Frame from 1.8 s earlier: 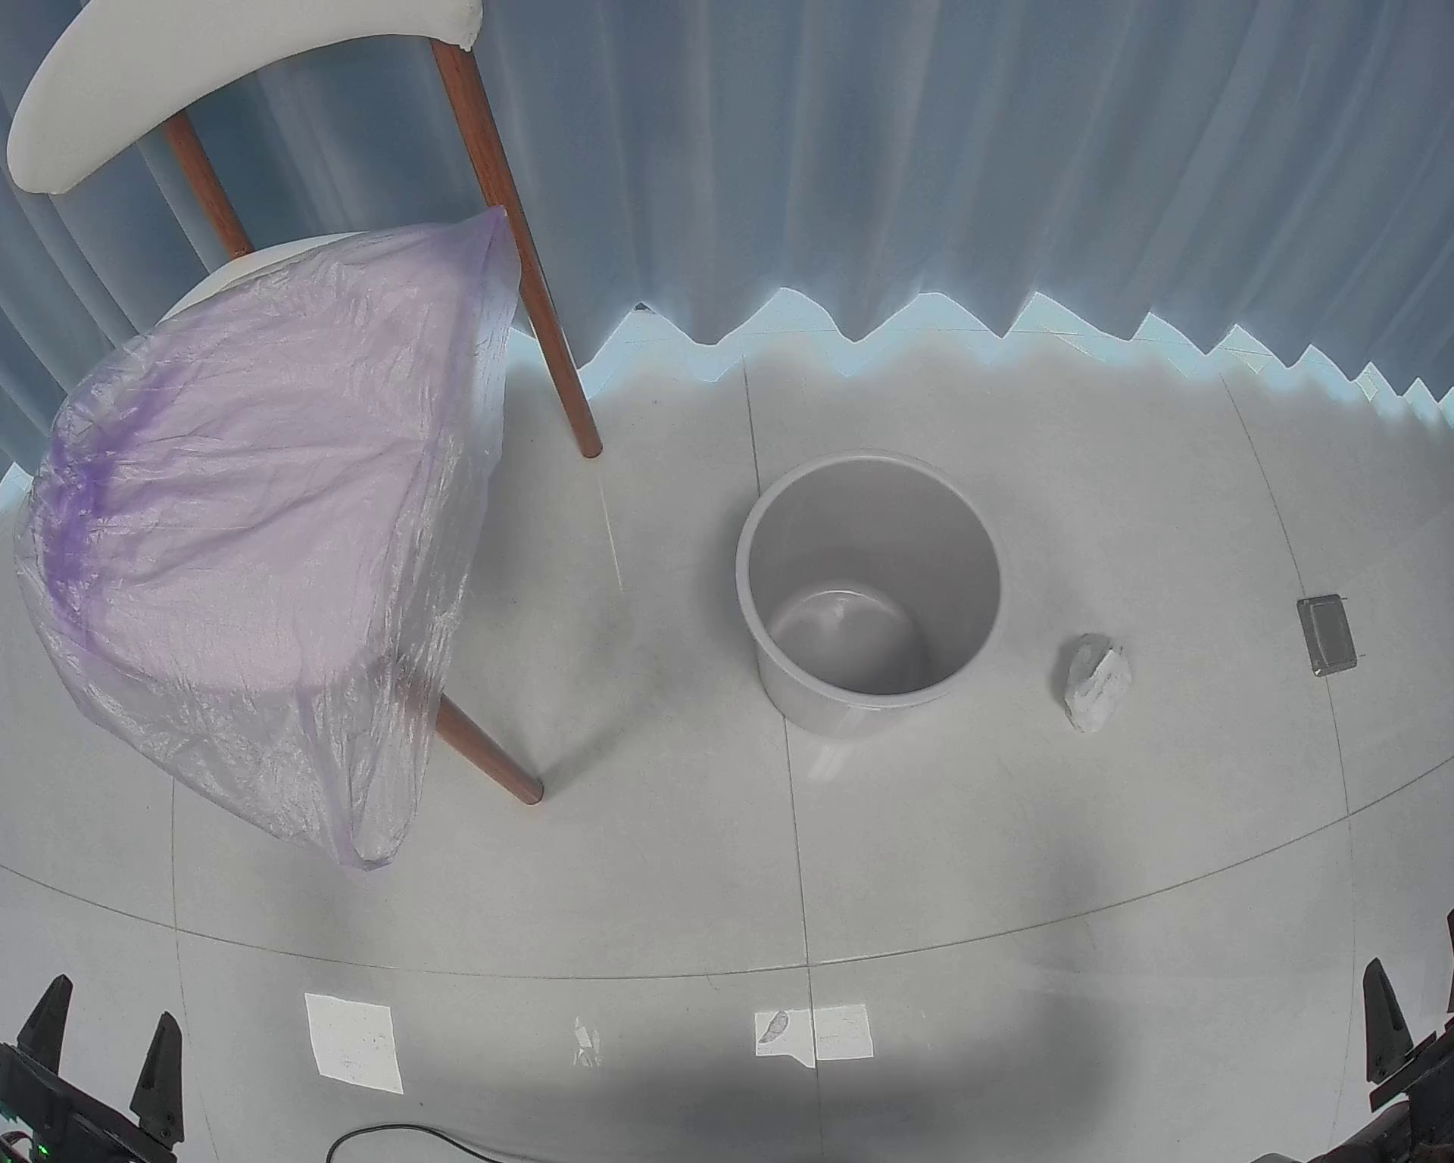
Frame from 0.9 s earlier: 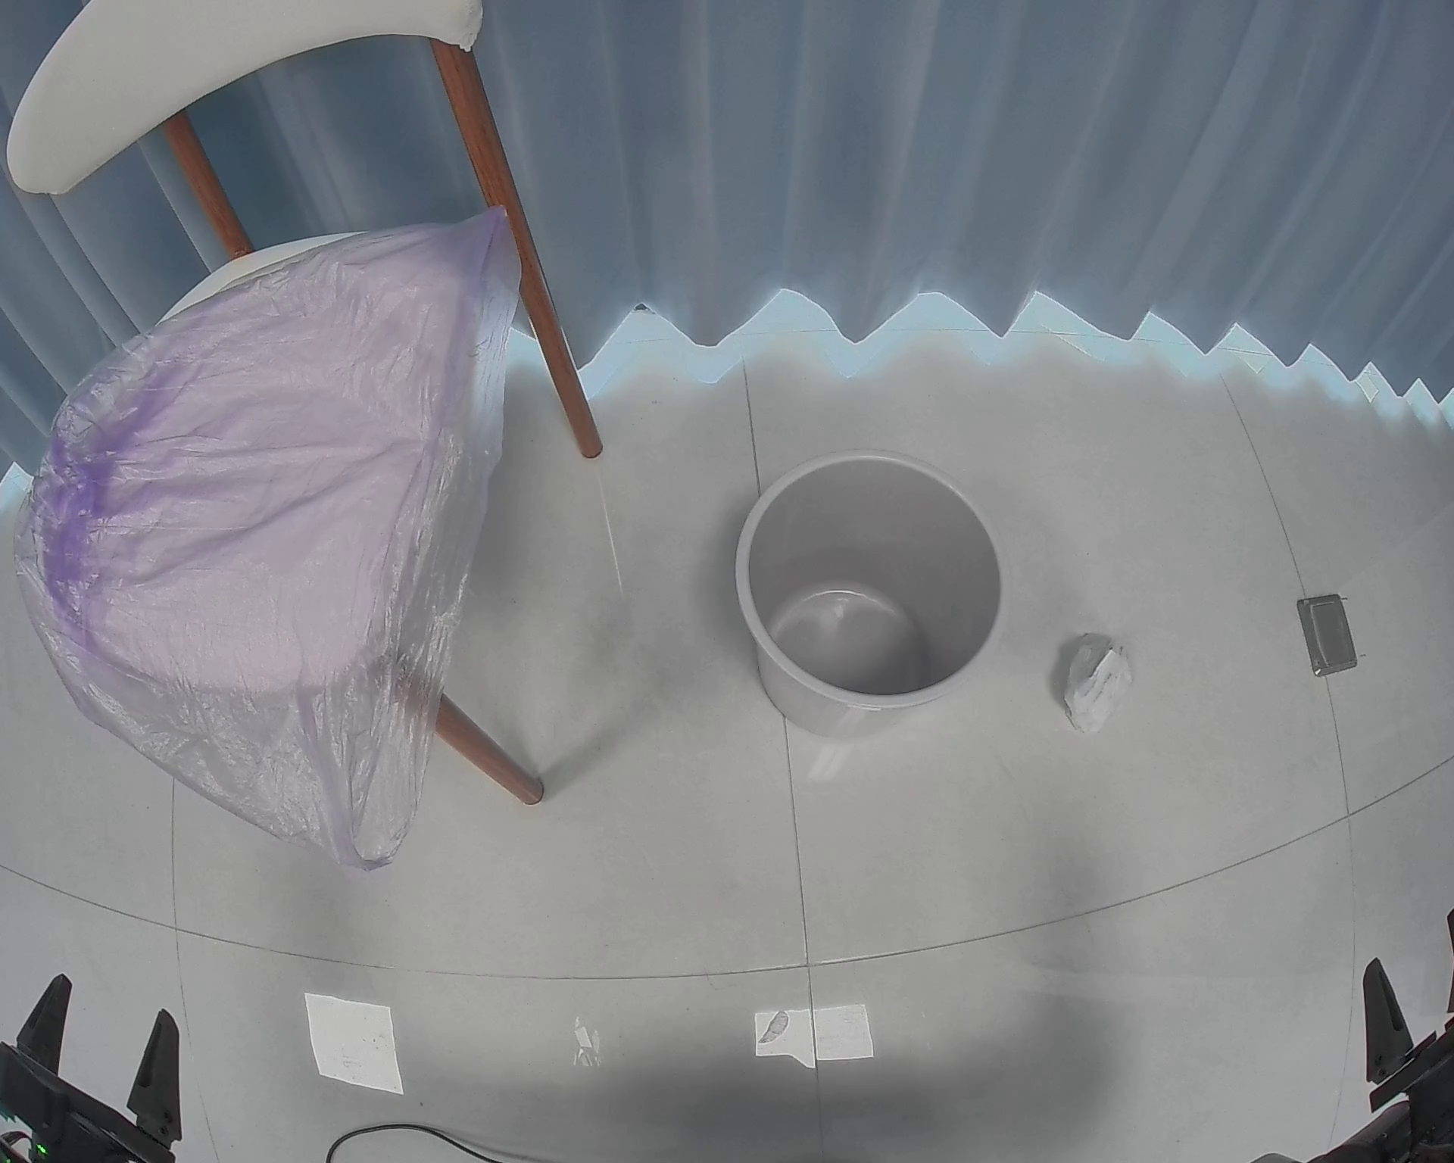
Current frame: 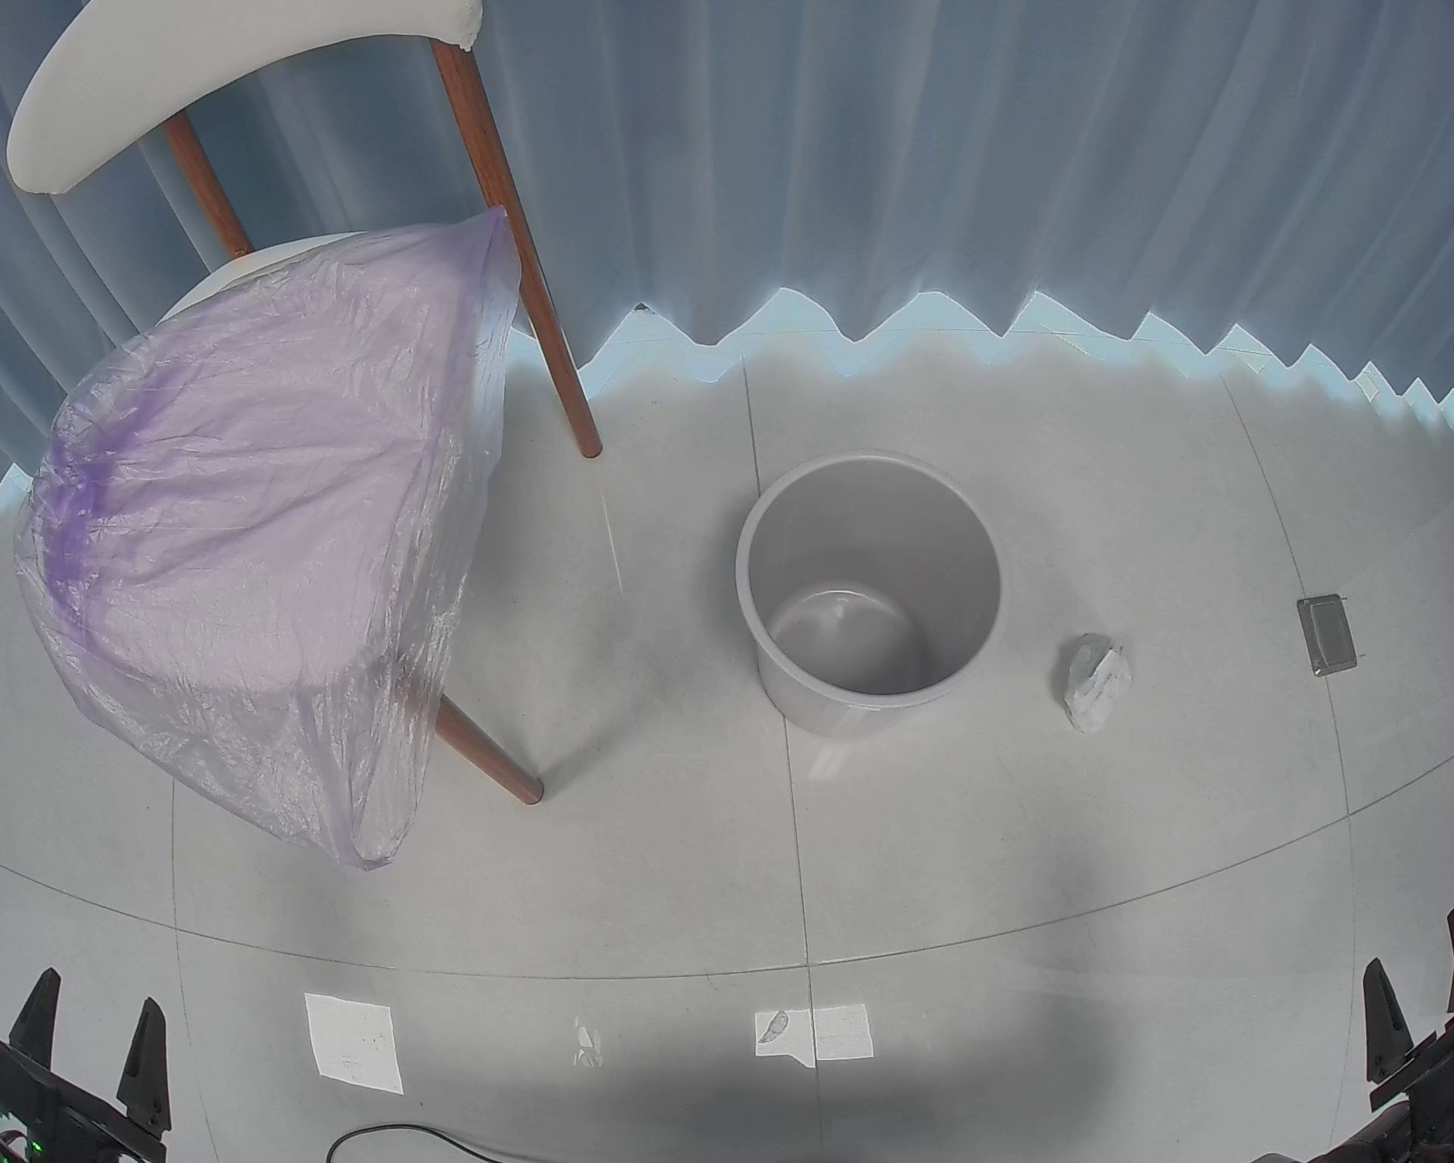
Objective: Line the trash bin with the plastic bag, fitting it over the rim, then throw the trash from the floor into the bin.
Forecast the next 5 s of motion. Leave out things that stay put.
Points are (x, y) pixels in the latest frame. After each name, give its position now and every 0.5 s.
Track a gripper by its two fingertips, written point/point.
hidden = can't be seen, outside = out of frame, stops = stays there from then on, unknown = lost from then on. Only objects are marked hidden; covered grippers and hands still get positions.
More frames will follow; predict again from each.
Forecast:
robot's left gripper: (58, 974)/(155, 1007) outside/(22, 874) outside/(27, 790) (31, 664)/(119, 774) (102, 530)/(180, 636) (246, 581)/(344, 711) (359, 553)/(469, 697) (419, 477)/(557, 603) (446, 365)/(597, 474) (439, 371)/(574, 489) (398, 402)/(523, 523)

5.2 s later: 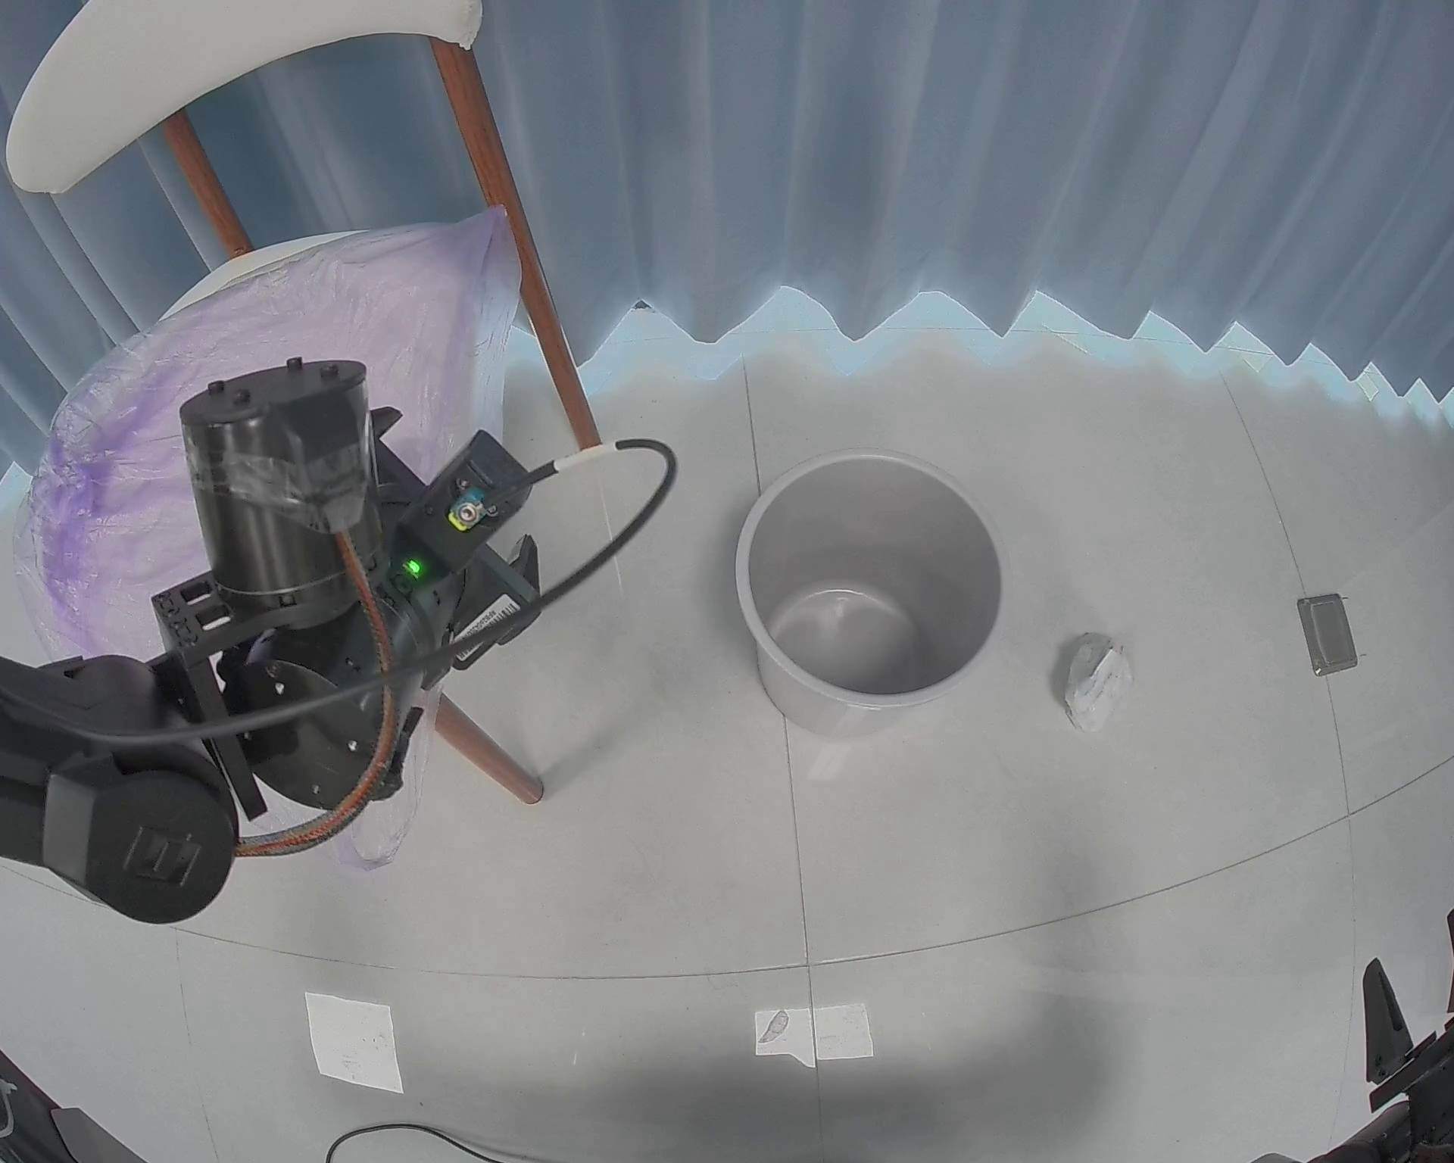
translucent purple plastic bag: (275, 525) (275, 525) (275, 525) (276, 525) (277, 527) (281, 523) (288, 516) (316, 536) (359, 554) (341, 545) (315, 571)
robot's left gripper: (396, 426)/(519, 546) (391, 429)/(509, 538) (398, 426)/(502, 533) (406, 439)/(507, 544) (423, 472)/(466, 515) (436, 467)/(441, 472) (466, 449)/(472, 454) (511, 460)/(518, 465) (554, 507)/(560, 511) (496, 389)/(501, 392) (418, 521)/(422, 524)

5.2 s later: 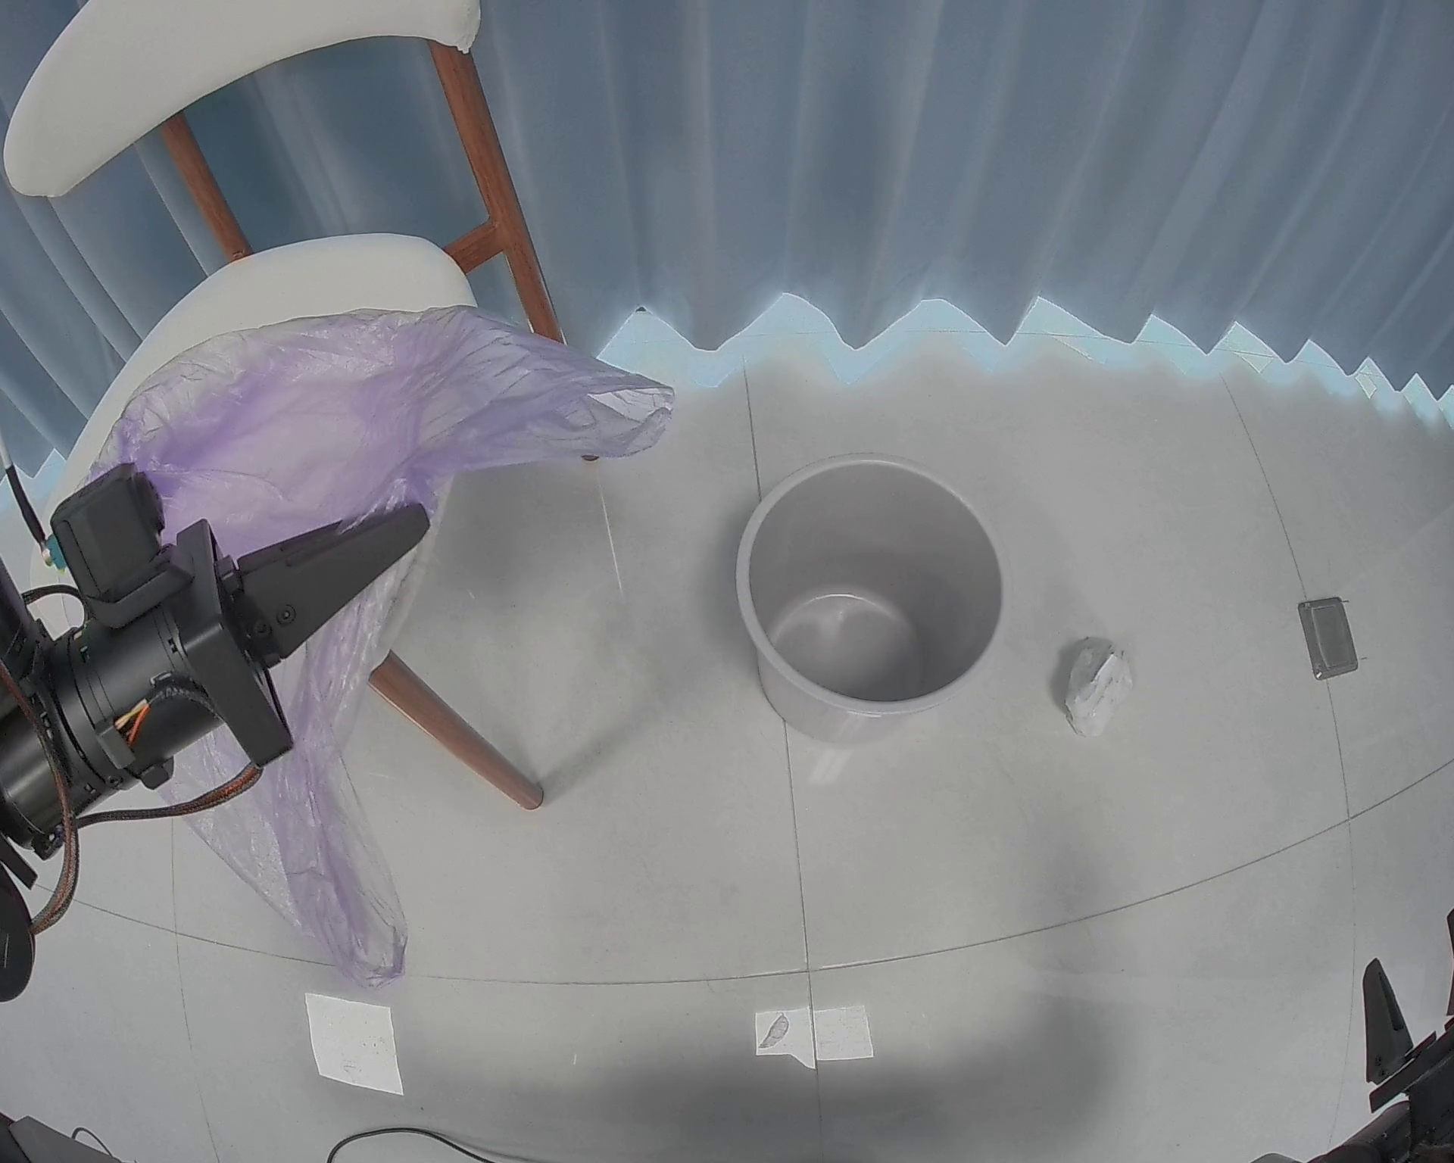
translucent purple plastic bag: (304, 581) (298, 641) (318, 662) (330, 669) (332, 654) (345, 686) (340, 705) (429, 680) (581, 653) (682, 693) (713, 726)
robot's left gripper: (414, 516)/(418, 520) (435, 525)/(439, 529) (468, 512)/(472, 517) (487, 406)/(491, 407) (493, 423)/(496, 424) (478, 482)/(481, 484) (474, 442)/(477, 444) (575, 410)/(579, 410) (796, 527)/(803, 531) (822, 640)/(829, 646) (746, 602)/(753, 606)

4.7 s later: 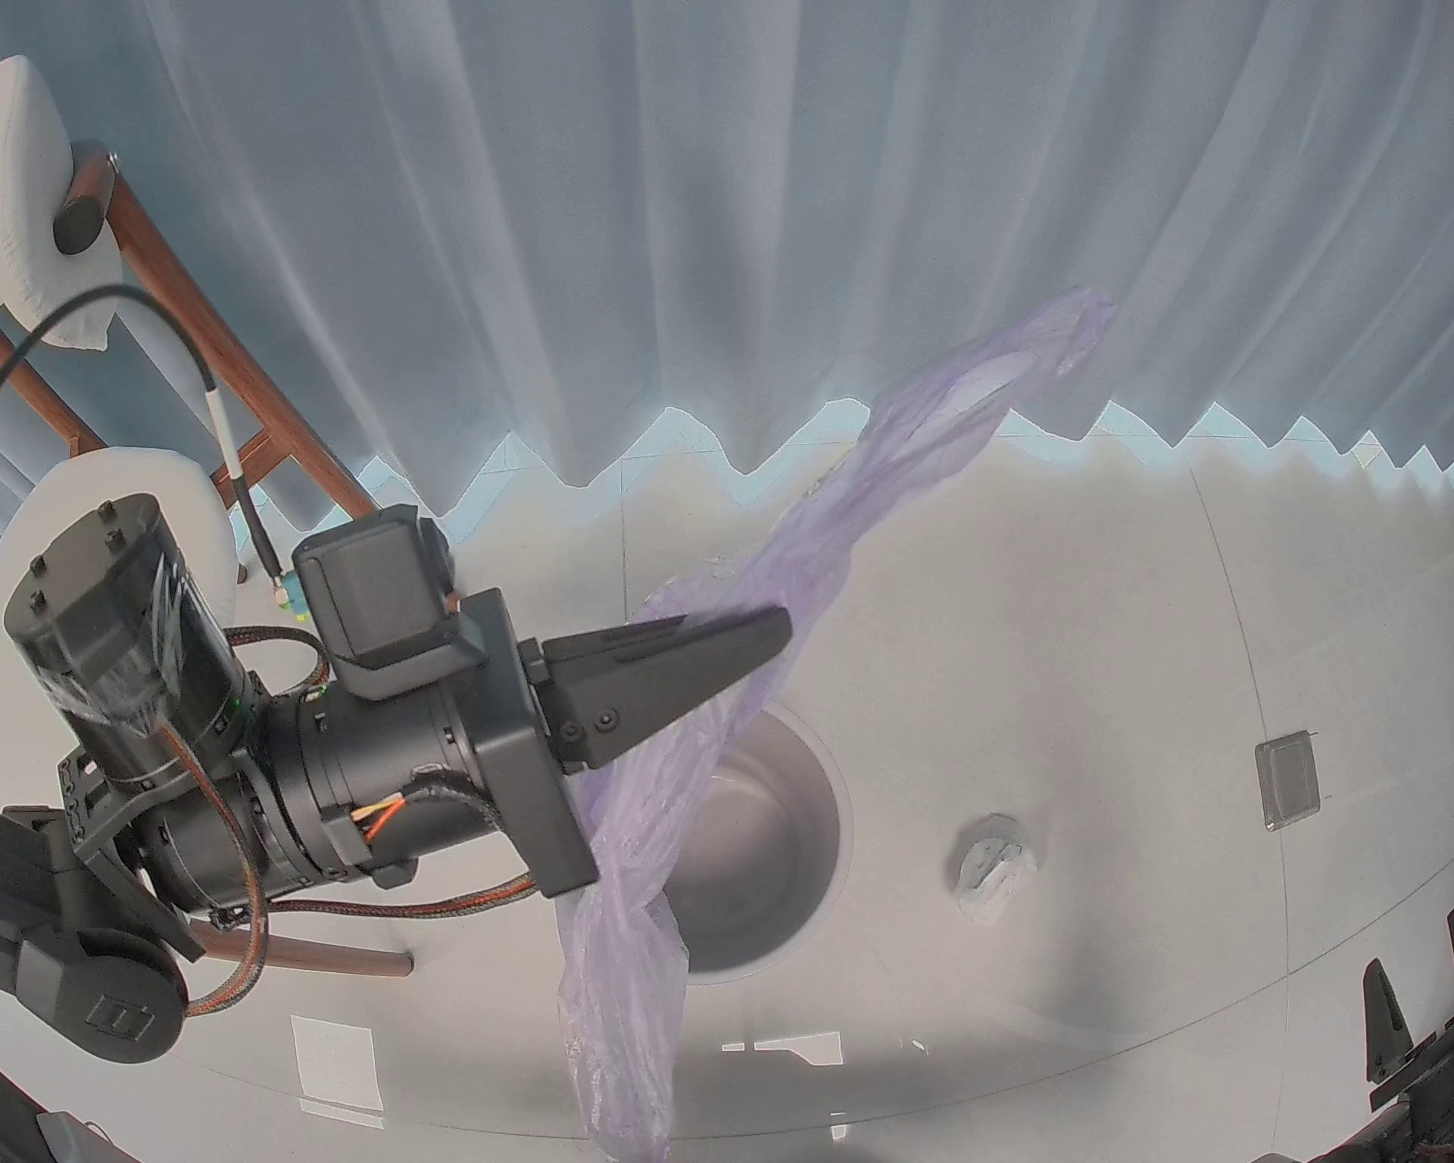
translucent purple plastic bag: (702, 725) (720, 726) (720, 754) (725, 790) (742, 779) (739, 777) (736, 775) (729, 750) (677, 709) (686, 706) (694, 708)
robot's left gripper: (773, 621)/(779, 626) (767, 646)/(773, 652) (803, 754)/(810, 763) (792, 753)/(798, 762) (722, 696)/(728, 701) (634, 630)/(639, 634) (637, 648)/(642, 651) (623, 613)/(628, 616) (551, 560)/(556, 561) (556, 555)/(561, 557) (590, 589)/(595, 591)

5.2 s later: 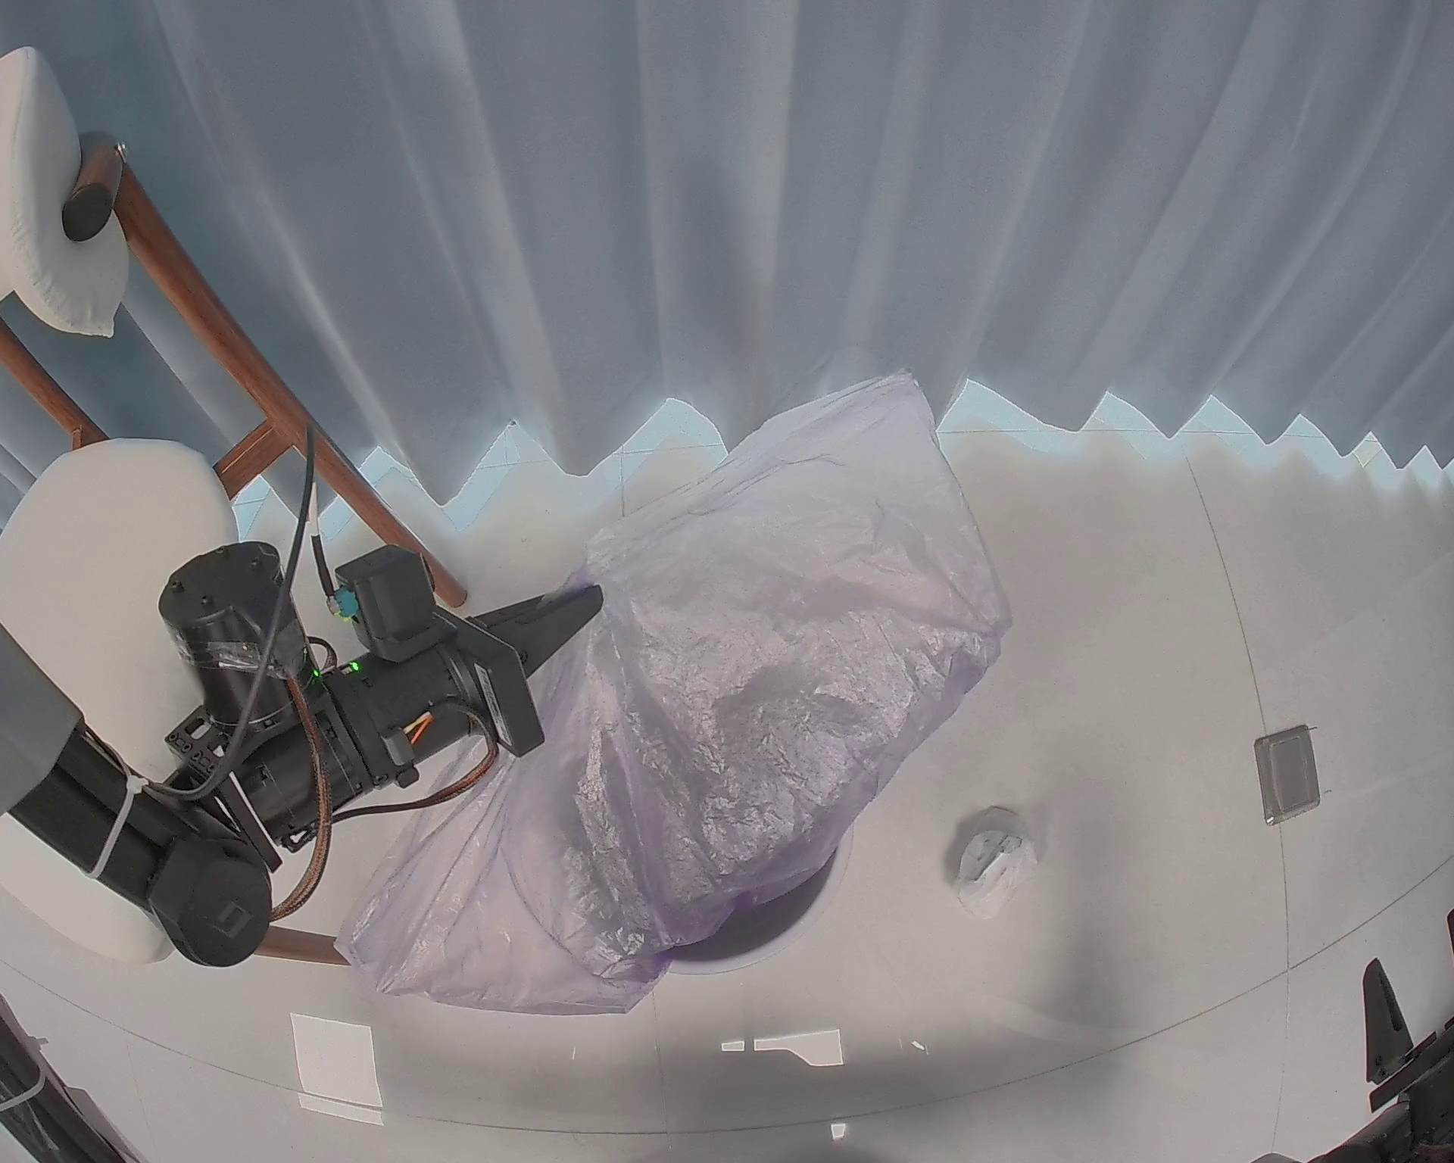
translucent purple plastic bag: (697, 711) (702, 727) (686, 720) (697, 722) (700, 715) (716, 718) (711, 693) (718, 691) stops
robot's left gripper: (591, 596)/(596, 598) (602, 624)/(607, 626) (581, 613)/(586, 615) (591, 616)/(596, 618) (594, 604)/(599, 606) (615, 601)/(620, 603) (608, 567)/(613, 569) (617, 562)/(622, 564) (623, 569)/(629, 571) (627, 565)/(633, 567) (623, 545)/(629, 548)
robot's right gripper: (1375, 967)/(1450, 921) (1375, 966)/(1450, 921) (1375, 967)/(1450, 921) (1375, 967)/(1450, 921) (1375, 967)/(1450, 921) (1372, 969)/(1448, 922) (1367, 975)/(1445, 922) outside (1385, 728)/(1404, 748) (1189, 759)/(1237, 784) (1040, 750)/(1105, 763)

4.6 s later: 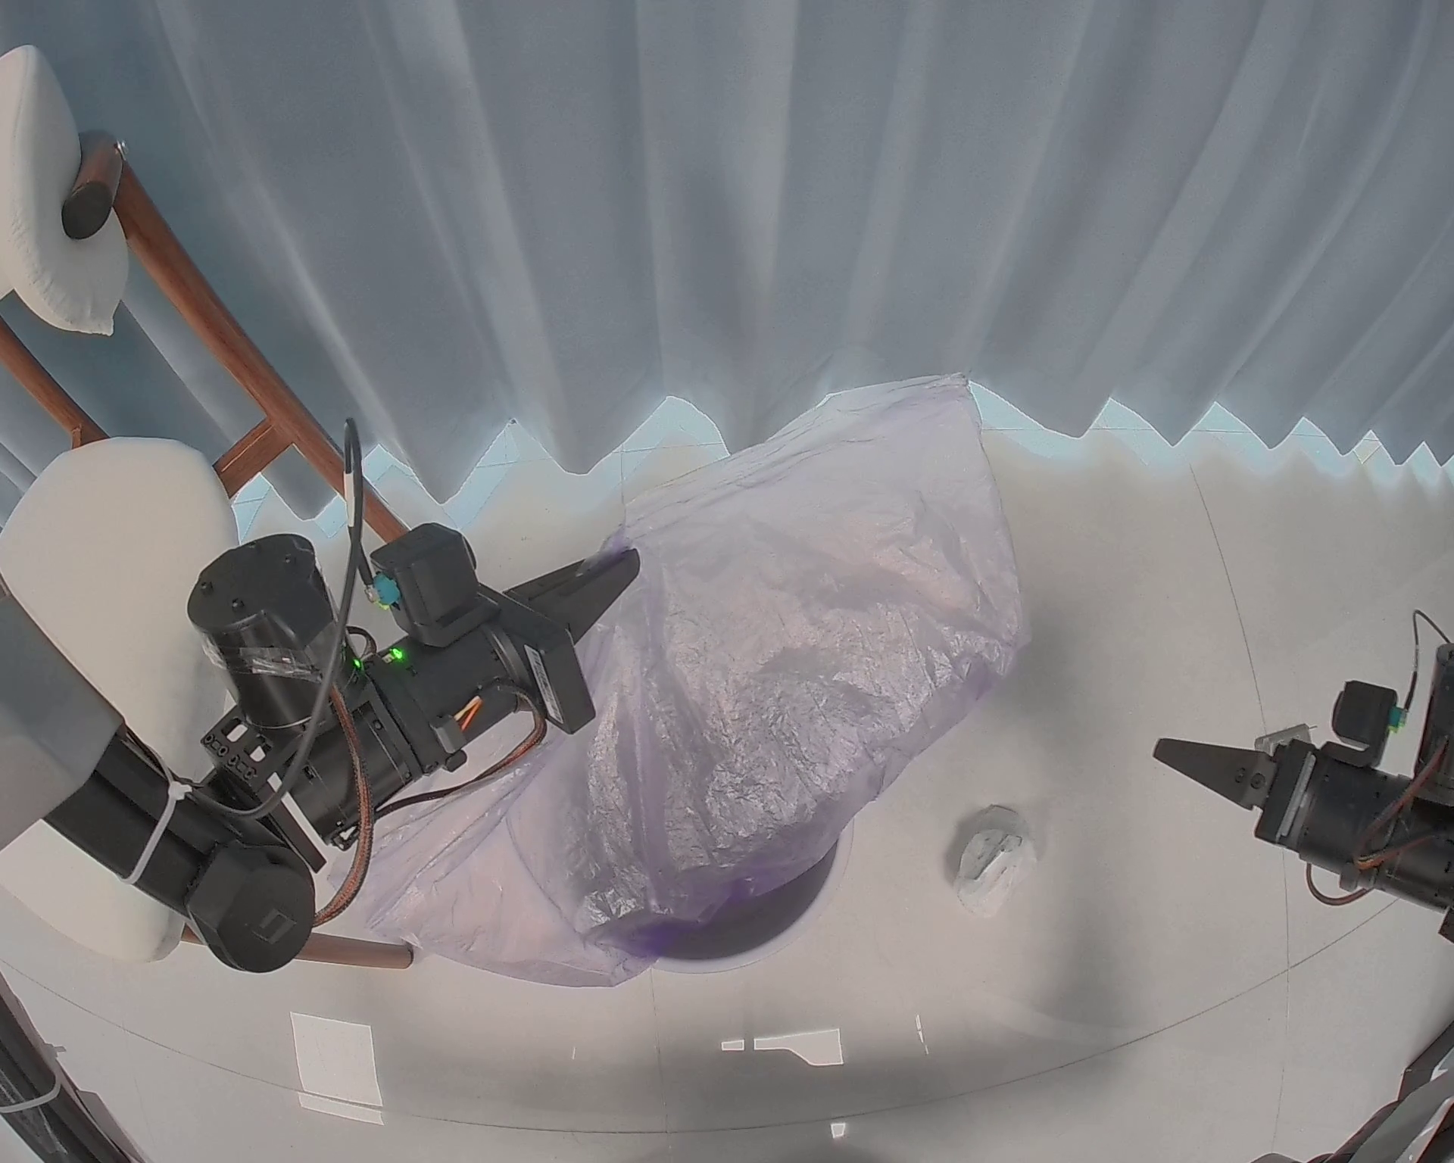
translucent purple plastic bag: (725, 684) (719, 685) (713, 687) (695, 695) (674, 719) (669, 730) (668, 728) (666, 730) (668, 732) (677, 733) (685, 741)
robot's left gripper: (626, 559)/(632, 562) (628, 549)/(634, 551) (638, 552)/(644, 555) (635, 547)/(641, 549) (617, 531)/(623, 533) (652, 566)/(658, 568) (674, 546)/(679, 548) (677, 547)/(683, 549) (679, 558)/(685, 560) (701, 586)/(707, 588) (709, 613)/(714, 615)
robot's right gripper: (1163, 755)/(1214, 778) (1019, 733)/(1070, 742) (898, 717)/(902, 719) (806, 713)/(810, 714) (736, 762)/(740, 763) (789, 839)/(794, 841) (710, 944)/(715, 944) (614, 954)/(619, 954) (653, 826)/(658, 826) (710, 739)/(714, 741) (725, 736)/(729, 737)

